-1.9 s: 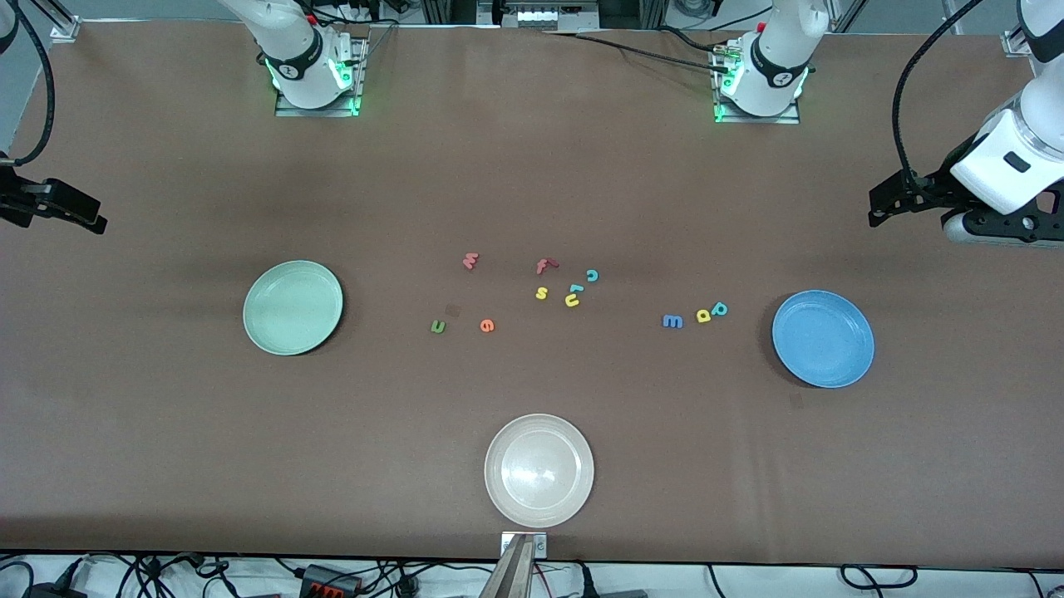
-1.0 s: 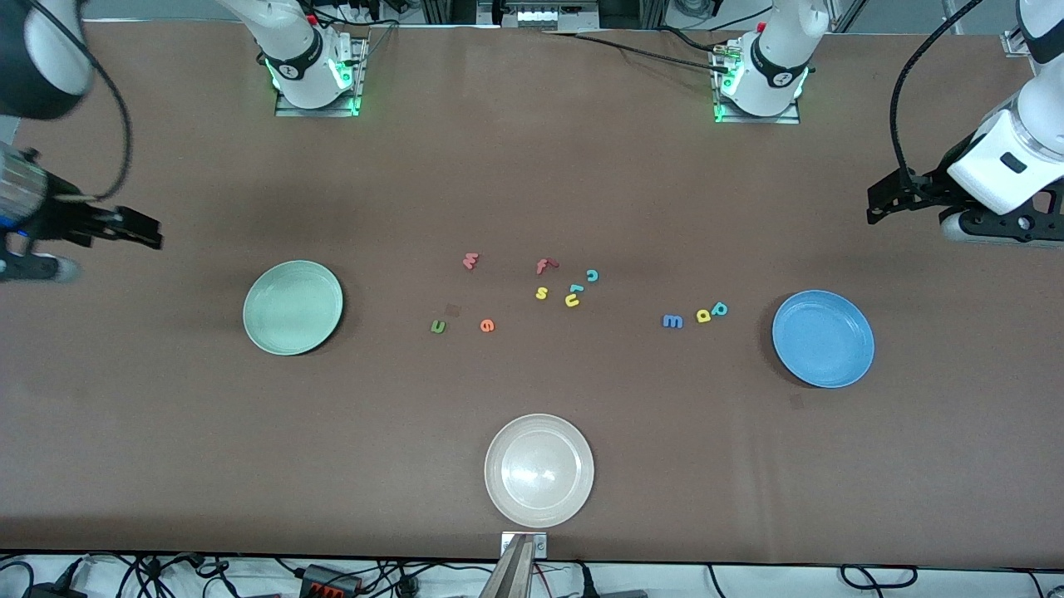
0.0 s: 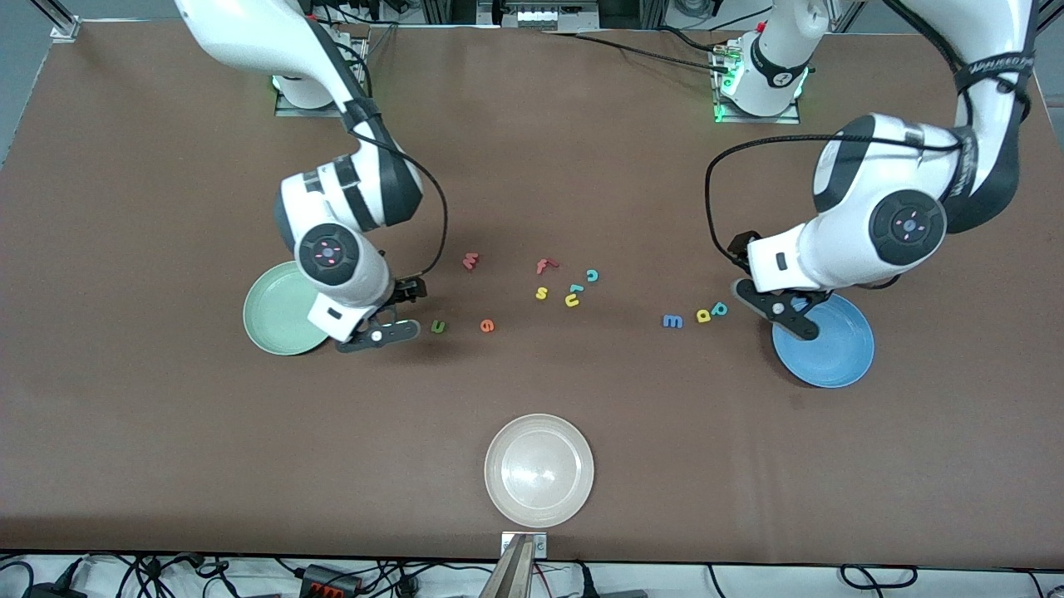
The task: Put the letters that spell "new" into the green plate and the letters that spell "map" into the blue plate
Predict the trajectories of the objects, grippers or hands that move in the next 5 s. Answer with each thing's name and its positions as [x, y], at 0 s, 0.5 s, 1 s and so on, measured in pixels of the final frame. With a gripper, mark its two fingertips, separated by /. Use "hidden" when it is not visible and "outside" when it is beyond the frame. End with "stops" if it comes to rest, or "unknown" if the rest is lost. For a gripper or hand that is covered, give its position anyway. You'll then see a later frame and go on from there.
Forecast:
green letter n: [437, 326] hidden hidden hidden hidden hidden hidden hidden hidden hidden [293, 304]
robot's left gripper: [737, 260]/[782, 290] [706, 283]/[733, 325] [677, 304]/[687, 346] [669, 309]/[674, 341] [671, 312]/[674, 335] [671, 314]/[672, 331] [675, 320]/[676, 332] [752, 313]/[759, 325] [812, 308]/[824, 315] [799, 318]/[811, 323] [793, 316]/[831, 333]
robot's right gripper: [362, 309]/[409, 299] [378, 318]/[422, 318] [399, 324]/[433, 331] [421, 325]/[452, 331] [425, 327]/[448, 331] [431, 329]/[443, 331] [391, 320]/[404, 322] [310, 304]/[323, 304] [280, 304]/[293, 303] [267, 316]/[311, 311] [339, 324]/[387, 319]

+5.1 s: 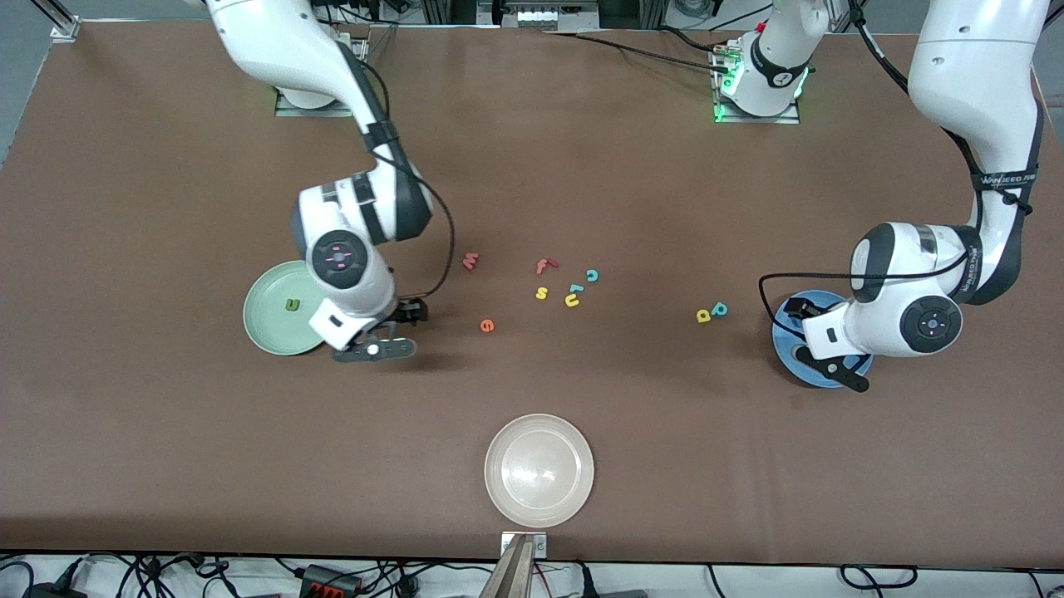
robot's left gripper: [792, 314]/[834, 335] [744, 311]/[774, 348] [700, 304]/[721, 339] [696, 303]/[713, 333] [699, 308]/[708, 325] [700, 312]/[706, 323] [716, 308]/[723, 319] [799, 310]/[809, 320] [810, 335]/[821, 342] [801, 336]/[828, 352] [779, 311]/[823, 327]
robot's right gripper: [362, 326]/[409, 322] [440, 324]/[485, 320] [460, 334]/[502, 329] [472, 333]/[501, 330] [474, 331]/[499, 329] [479, 331]/[494, 329] [470, 320]/[483, 319] [358, 307]/[373, 305] [315, 295]/[329, 293] [306, 298]/[320, 296] [298, 302]/[327, 296]

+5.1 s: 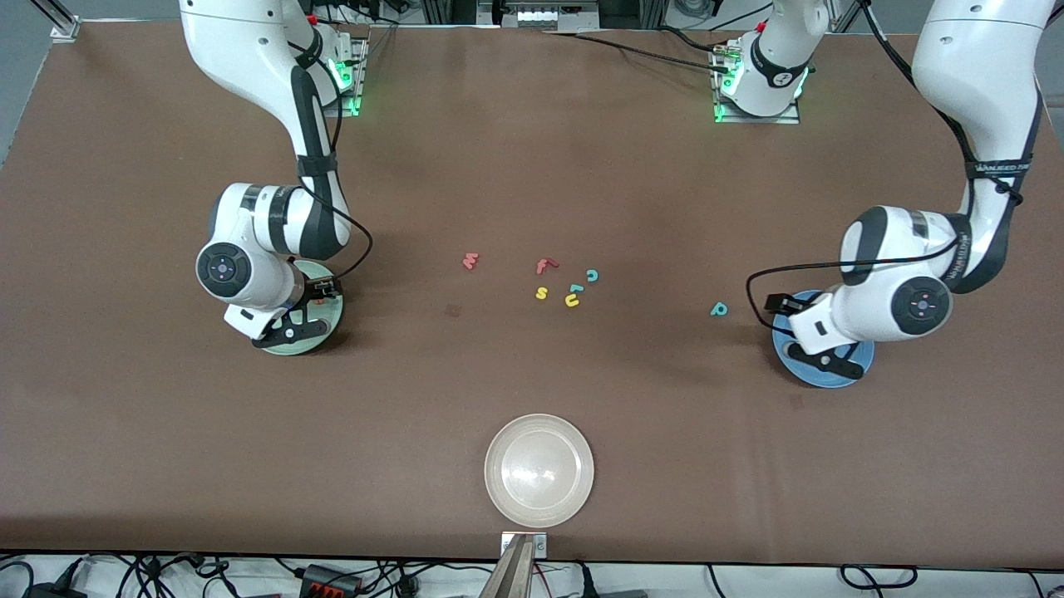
teal letter p: [718, 309] hidden hidden hidden hidden hidden hidden hidden hidden [828, 324] [828, 324]
robot's left gripper: [772, 309]/[816, 324] [713, 294]/[753, 310] [703, 296]/[736, 314] [709, 304]/[727, 314] [715, 308]/[726, 314] [770, 303]/[783, 308] [823, 310]/[837, 313] [826, 319]/[839, 322] [820, 319]/[844, 325] [816, 320]/[862, 331] [825, 296]/[878, 310]
robot's right gripper: [296, 302]/[329, 295] [317, 299]/[363, 287] [395, 281]/[440, 281] [435, 271]/[477, 282] [453, 260]/[490, 274] [465, 257]/[496, 269] [457, 257]/[484, 269] [458, 256]/[484, 268] [460, 256]/[482, 265] stops

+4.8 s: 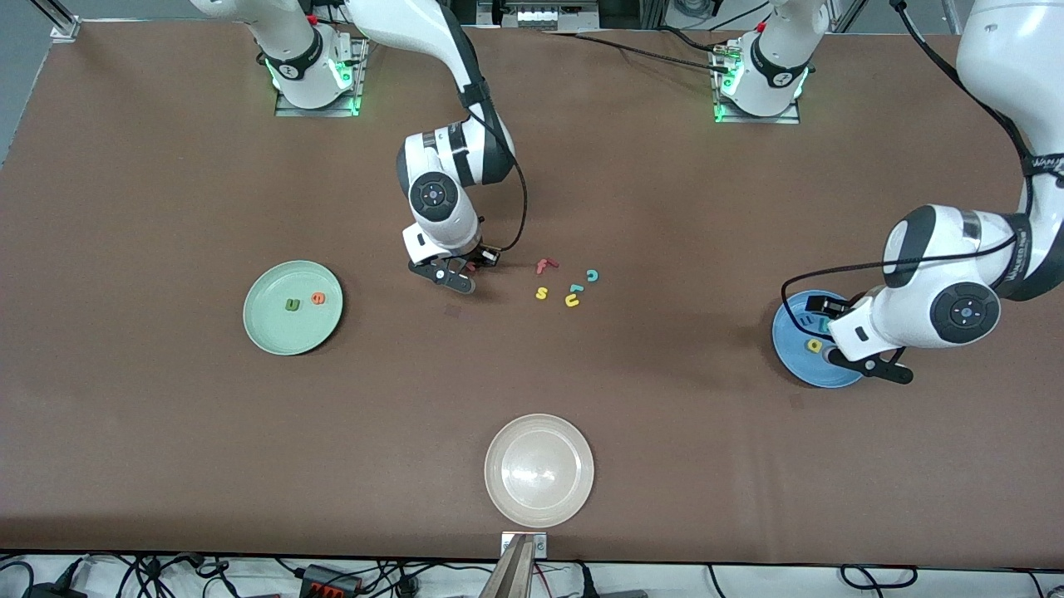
red letter w: [471, 261] hidden hidden hidden hidden hidden [276, 313] [275, 316] [273, 316] hidden hidden
robot's left gripper: [816, 309]/[864, 322] [846, 273]/[906, 289] [870, 255]/[933, 266] [891, 241]/[958, 247] [876, 232]/[941, 235] stops
robot's right gripper: [467, 259]/[478, 263] [423, 262]/[435, 265] [329, 280]/[342, 281] [281, 290]/[294, 289] [272, 298]/[284, 297] [267, 303]/[279, 302] [269, 311]/[281, 309] [270, 316]/[282, 313] [253, 317]/[277, 312] [241, 325]/[284, 316] [254, 332]/[296, 323]

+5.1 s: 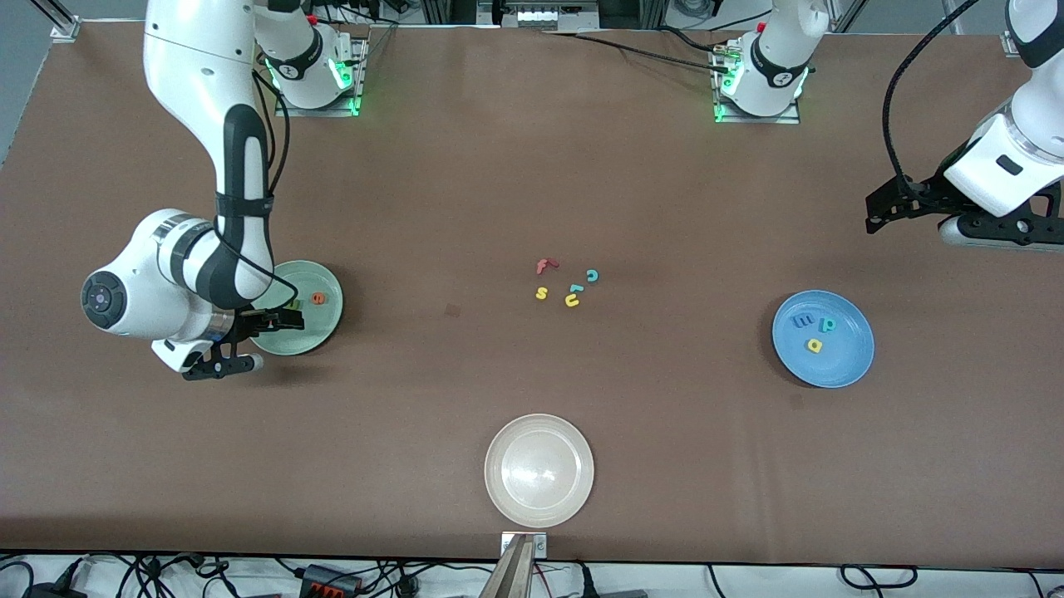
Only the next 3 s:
robot's right gripper: [258, 332]/[300, 325] [255, 314]/[302, 313] [130, 264]/[185, 270] [22, 203]/[85, 211] [16, 200]/[81, 204] [32, 178]/[96, 182] [37, 180]/[99, 185]

